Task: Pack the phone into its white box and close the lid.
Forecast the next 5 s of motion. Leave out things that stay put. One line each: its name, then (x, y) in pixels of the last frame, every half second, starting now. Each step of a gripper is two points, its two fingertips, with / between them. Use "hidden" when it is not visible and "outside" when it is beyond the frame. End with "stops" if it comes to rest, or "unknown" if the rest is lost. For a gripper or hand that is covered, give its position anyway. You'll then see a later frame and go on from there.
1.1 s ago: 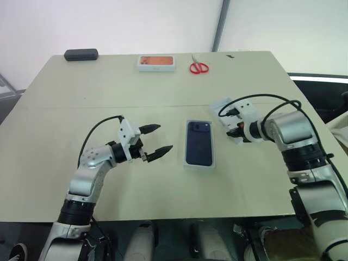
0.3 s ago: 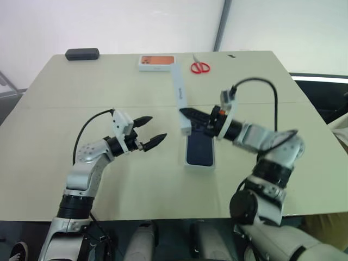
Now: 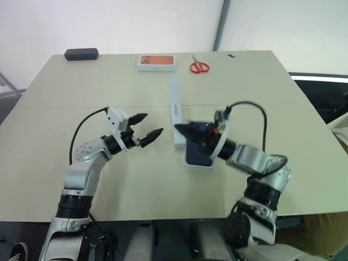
white box lid with blue phone picture: (176, 113) (172, 139) (179, 140) (191, 144) (195, 145) (197, 144) (201, 143) (202, 143) (202, 141) stops
left gripper: (148, 114)/(164, 128) (164, 128)/(165, 129) (173, 136)/(174, 137) (175, 137)/(176, 138) (170, 146)/(171, 147) (177, 143)/(178, 144) (183, 138)/(184, 139) (186, 137)/(187, 138) (186, 133)/(186, 135) (185, 132)/(186, 134) (182, 128)/(183, 130)
right gripper: (174, 125)/(176, 127) (169, 144)/(171, 145) (190, 132)/(192, 127) (208, 132)/(216, 124) (210, 135)/(213, 132) (211, 138)/(212, 136) (215, 138)/(216, 136) (218, 140)/(219, 138) (217, 137)/(218, 135) (216, 137)/(217, 135) (221, 127)/(222, 125)

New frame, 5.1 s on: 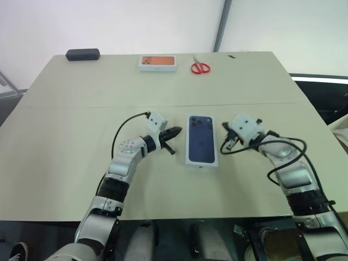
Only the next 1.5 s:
left gripper: (181, 127)/(182, 129) (190, 125)/(191, 126) (185, 134)/(186, 136) (177, 144)/(178, 145)
right gripper: (222, 125)/(223, 123) (209, 123)/(210, 122) (208, 142)/(209, 140) (208, 159)/(209, 157)

